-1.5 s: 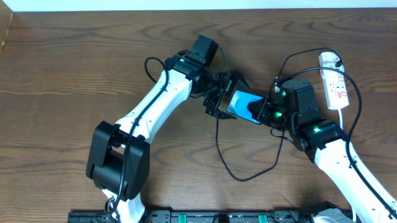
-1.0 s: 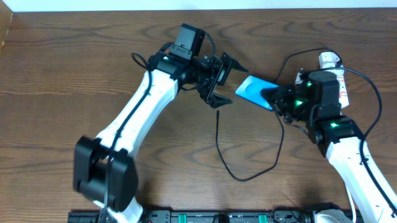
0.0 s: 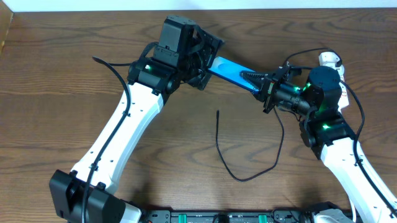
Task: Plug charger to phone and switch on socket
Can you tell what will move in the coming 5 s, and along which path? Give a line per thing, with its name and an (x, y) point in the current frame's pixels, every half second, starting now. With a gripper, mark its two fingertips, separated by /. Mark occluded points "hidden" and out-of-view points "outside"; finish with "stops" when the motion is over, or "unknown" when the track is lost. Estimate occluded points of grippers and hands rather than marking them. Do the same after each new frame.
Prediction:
blue-screen smartphone: (236, 75) (236, 72) (236, 69) (237, 67) (237, 66) (236, 66) (236, 66) (237, 67) (229, 63) (213, 65) (195, 75)
robot's left gripper: (210, 71)/(222, 41) (219, 70)/(231, 40) (219, 67)/(230, 42) (220, 66)/(228, 43) (222, 63)/(226, 46) (226, 64)/(230, 50) (228, 58)/(229, 55) (229, 58)/(229, 56) (224, 56)/(224, 55) (198, 47)/(198, 45) (180, 65)/(180, 64)
robot's right gripper: (241, 75)/(241, 75) (242, 71)/(242, 71) (242, 70)/(242, 70) (243, 69)/(243, 69) (241, 69)/(241, 69) (240, 67)/(240, 67) (240, 67)/(240, 67) (241, 64)/(239, 69) (246, 51)/(235, 79) (240, 58)/(240, 82) (232, 88)/(245, 101)

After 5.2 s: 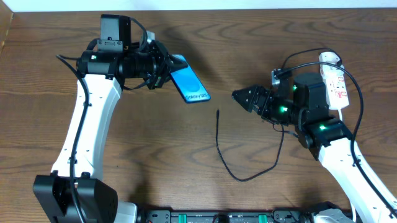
blue-screen smartphone: (187, 79) (167, 75) (146, 71) stops
robot's left gripper: (185, 66)/(185, 65) (177, 63)/(177, 62) (149, 53)/(150, 53) (150, 53)/(150, 52) (149, 50)/(149, 49) stops
robot's right gripper: (233, 94)/(249, 104) (242, 102)/(264, 112) (222, 101)/(249, 103) (206, 131)/(235, 128) (198, 125)/(227, 123) (203, 125)/(231, 123) (205, 127)/(232, 126) (205, 124)/(233, 123) (205, 122)/(232, 122) (206, 120)/(229, 120) (214, 120)/(221, 120)

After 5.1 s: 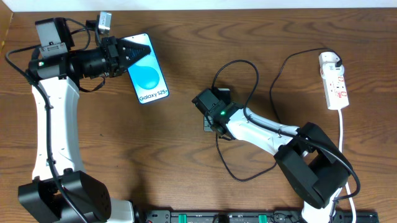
black charging cable: (279, 118) (279, 118) (279, 119) (279, 120) (279, 120) (279, 120) (279, 120) (279, 120) (276, 120) (272, 120) (268, 121)
robot's right gripper: (215, 120)/(221, 120) (215, 120)/(220, 120) (213, 122)/(228, 122) (216, 122)/(232, 124) (217, 122)/(231, 124) (220, 120)/(233, 122) (221, 122)/(235, 124) (220, 120)/(232, 121) (225, 120)/(228, 121) (216, 122)/(216, 122) (169, 126)/(169, 126)

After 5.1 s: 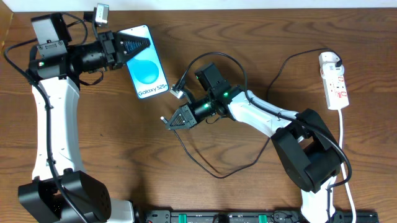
blue-screen smartphone: (143, 61) (127, 43) (110, 33) (112, 34) (114, 35) (119, 34) (121, 38) (123, 43) stops
black charging cable: (268, 121) (262, 119) (245, 116) (242, 115) stops
robot's left gripper: (148, 41)/(148, 41) (128, 21)/(128, 21) (108, 6)/(108, 6) (108, 7)/(108, 6) (116, 9)/(116, 8) (116, 7)/(116, 6) (120, 18)/(120, 18) (122, 23)/(122, 23) stops
robot's right gripper: (167, 126)/(167, 126) (159, 120)/(159, 120) (149, 103)/(149, 103) (149, 98)/(149, 98) (149, 95)/(149, 95) (150, 94)/(150, 94) stops

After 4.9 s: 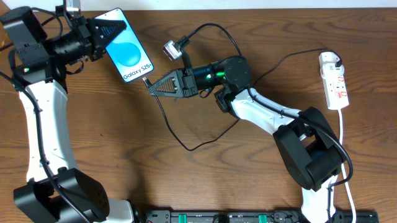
blue-screen smartphone: (124, 45) (124, 45) (125, 46) (128, 46) (127, 45) (125, 45) (120, 47) (114, 50) (118, 51) (160, 79) (199, 102)
robot's left gripper: (124, 25)/(124, 25) (125, 27)/(125, 26) (126, 27)/(126, 26) (130, 26)/(130, 26) (128, 25)/(128, 25) (129, 26)/(129, 25) (123, 28)/(123, 27) (117, 29)/(117, 29) (124, 31)/(124, 31) (168, 65)/(169, 65) (208, 92)/(208, 92)
robot's right gripper: (151, 91)/(151, 91) (151, 91)/(151, 91) (151, 91)/(151, 91) (151, 91)/(151, 91) (148, 88)/(148, 88) (145, 87)/(145, 87) (151, 74)/(150, 77) (167, 81)/(174, 90) (198, 98)/(210, 106) (238, 86)/(257, 95) (245, 88)/(264, 98)

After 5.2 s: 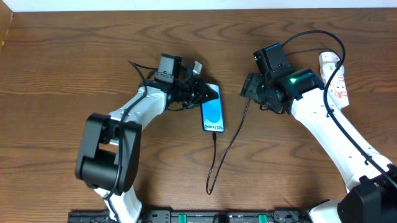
blue-screen smartphone: (212, 108) (215, 101) (218, 105) (217, 110) (217, 110) (217, 110) (218, 111) (217, 110) (217, 108) (216, 106) (215, 105)
black charging cable: (243, 119) (243, 119) (243, 120) (243, 121) (243, 121) (243, 121) (243, 121) (243, 121) (243, 121) (250, 121) (254, 121)
robot's left gripper: (217, 96)/(217, 95) (220, 88)/(221, 88) (220, 97)/(220, 97) (219, 100)/(220, 100) (218, 99)/(219, 99) (216, 99)/(220, 97) (213, 102)/(221, 98) (210, 103)/(219, 98) (207, 101)/(216, 97) (201, 97)/(210, 92) (197, 94)/(207, 90)

